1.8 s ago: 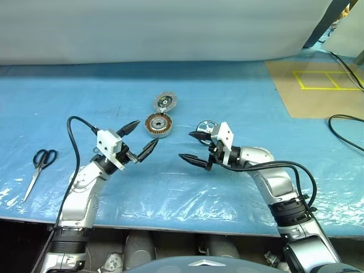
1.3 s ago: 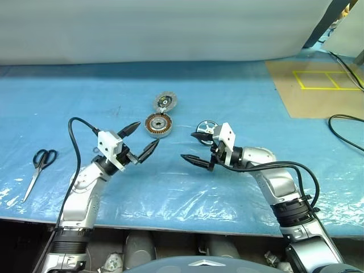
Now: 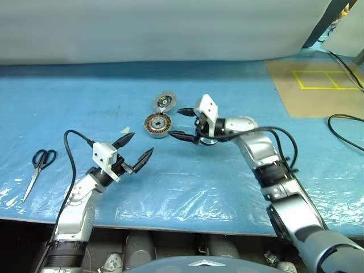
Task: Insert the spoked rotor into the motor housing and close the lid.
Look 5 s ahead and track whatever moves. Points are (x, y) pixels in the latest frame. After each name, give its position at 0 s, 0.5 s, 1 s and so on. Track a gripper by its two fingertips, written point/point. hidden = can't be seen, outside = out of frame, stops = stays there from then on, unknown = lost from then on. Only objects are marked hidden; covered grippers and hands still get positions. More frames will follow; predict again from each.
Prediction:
motor housing with copper coils: (158, 125) (158, 125) (158, 125) (157, 125) (156, 124) (154, 135) (152, 148) (153, 152) stops
round silver lid: (165, 102) (165, 102) (165, 101) (163, 100) (161, 98) (156, 109) (150, 121) (149, 123) stops
left gripper: (135, 133)/(154, 148) (127, 137)/(149, 151) (122, 140)/(145, 152) (122, 139)/(145, 151) (122, 138)/(145, 151) (122, 140)/(145, 154) (121, 141)/(144, 155) (118, 139)/(141, 152) (93, 138)/(119, 142) (77, 145)/(106, 143) (76, 149)/(106, 147)
right gripper: (177, 111)/(167, 133) (163, 118)/(160, 137) (156, 122)/(158, 140) (155, 124)/(157, 138) (154, 125)/(155, 135) (155, 134)/(157, 146) (154, 146)/(157, 160) (158, 143)/(161, 164) (161, 121)/(159, 145) (167, 111)/(158, 132) (175, 130)/(165, 152)

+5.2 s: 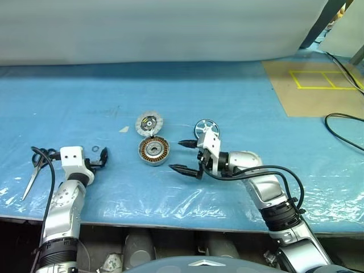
small metal washer: (96, 149) (96, 149) (110, 145) (147, 135) (154, 148) stops
left gripper: (76, 149)/(106, 147) (86, 148)/(101, 147) (107, 144)/(113, 145) (144, 133)/(150, 137) (151, 145)/(157, 150) (156, 143)/(160, 148) (156, 144)/(161, 149) (155, 144)/(159, 149) (154, 143)/(158, 148) (155, 144)/(159, 149) (153, 139)/(160, 145)
right gripper: (178, 143)/(169, 165) (179, 142)/(170, 164) (182, 141)/(173, 163) (185, 142)/(176, 164) (187, 140)/(177, 161) stops

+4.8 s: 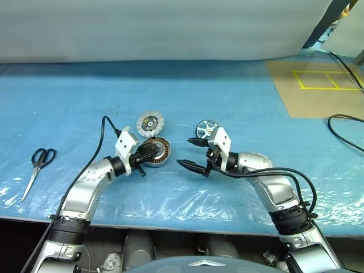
left gripper: (156, 144)/(160, 149) (148, 132)/(159, 139) (153, 139)/(158, 144) (158, 144)/(160, 148) (155, 145)/(158, 148) (148, 145)/(150, 148) (150, 148)/(151, 150) (150, 153)/(152, 154) stops
right gripper: (187, 140)/(177, 160) (187, 139)/(177, 160) (187, 139)/(177, 160) (187, 139)/(177, 160) (186, 138)/(176, 159) (195, 127)/(184, 145) (210, 119)/(200, 136) (213, 121)/(207, 137) (212, 119)/(208, 137) (211, 116)/(209, 135) (207, 114)/(206, 132)

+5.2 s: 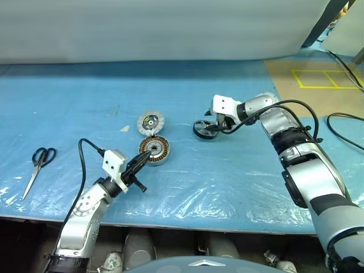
spoked rotor: (205, 130) (205, 130) (202, 127) (187, 133) (167, 140) (156, 145) (154, 148) stops
left gripper: (150, 150)/(151, 152) (150, 151)/(151, 153) (149, 151)/(151, 152) (143, 151)/(145, 152) (138, 151)/(140, 152) (135, 151)/(136, 153) (136, 147)/(138, 149) (138, 142)/(139, 144) stops
right gripper: (204, 115)/(204, 129) (205, 121)/(204, 134) (204, 121)/(202, 130) (188, 126)/(187, 135) (168, 132)/(169, 142) (155, 136)/(158, 148) (155, 135)/(154, 142) (147, 128)/(147, 131) (146, 142)/(146, 144) (147, 146)/(148, 148) (152, 144)/(152, 147)

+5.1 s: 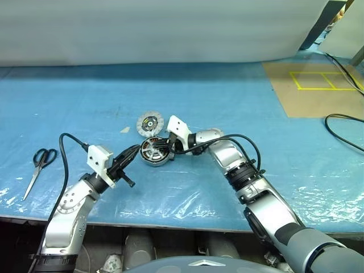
round silver lid: (149, 123) (149, 123) (149, 123) (149, 123) (142, 125) (133, 128) (133, 129) (133, 128) (134, 127) (135, 127) (137, 126)
left gripper: (139, 144)/(141, 146) (140, 142)/(142, 144) (141, 140)/(143, 142) (140, 140)/(142, 142) (131, 140)/(133, 141) (121, 137)/(123, 139) (120, 135)/(122, 137) (121, 135)/(122, 136) (122, 135)/(124, 136) (118, 141)/(120, 143) (118, 149)/(120, 150)
right gripper: (152, 144)/(153, 146) (157, 135)/(158, 137) (162, 127)/(162, 128) (159, 126)/(160, 128) (150, 127)/(151, 129) (147, 126)/(147, 128) (146, 121)/(146, 122) (132, 118)/(132, 120) (140, 124)/(140, 126) (143, 116)/(144, 118) (146, 117)/(146, 120)

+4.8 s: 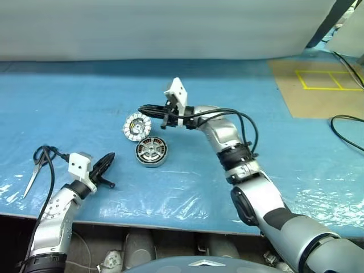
motor housing with copper coils: (152, 152) (152, 152) (152, 152) (152, 152) (155, 151) (157, 152) (159, 153) (161, 155) (158, 155) stops
round silver lid: (137, 126) (138, 126) (138, 126) (138, 126) (142, 125) (145, 124) (154, 127) (164, 131) (165, 142) (166, 147) (165, 147)
spoked rotor: (152, 150) (152, 150) (152, 150) (152, 150) (155, 149) (157, 149) (159, 151) (161, 152) (158, 152) stops
left gripper: (113, 152)/(115, 154) (124, 144)/(126, 146) (132, 139)/(134, 140) (131, 141)/(133, 143) (137, 134)/(138, 135) (142, 131)/(144, 133) (148, 133)/(150, 135) (155, 138)/(157, 140) (139, 140)/(140, 141) (134, 147)/(135, 148) (136, 150)/(138, 151)
right gripper: (138, 108)/(138, 110) (154, 128)/(154, 130) (169, 145)/(169, 147) (168, 143)/(168, 145) (167, 140)/(167, 142) (167, 135)/(167, 138) (169, 130)/(169, 132) (172, 123)/(172, 126) (172, 127)/(172, 129) (166, 129)/(164, 137) (164, 132)/(160, 149)

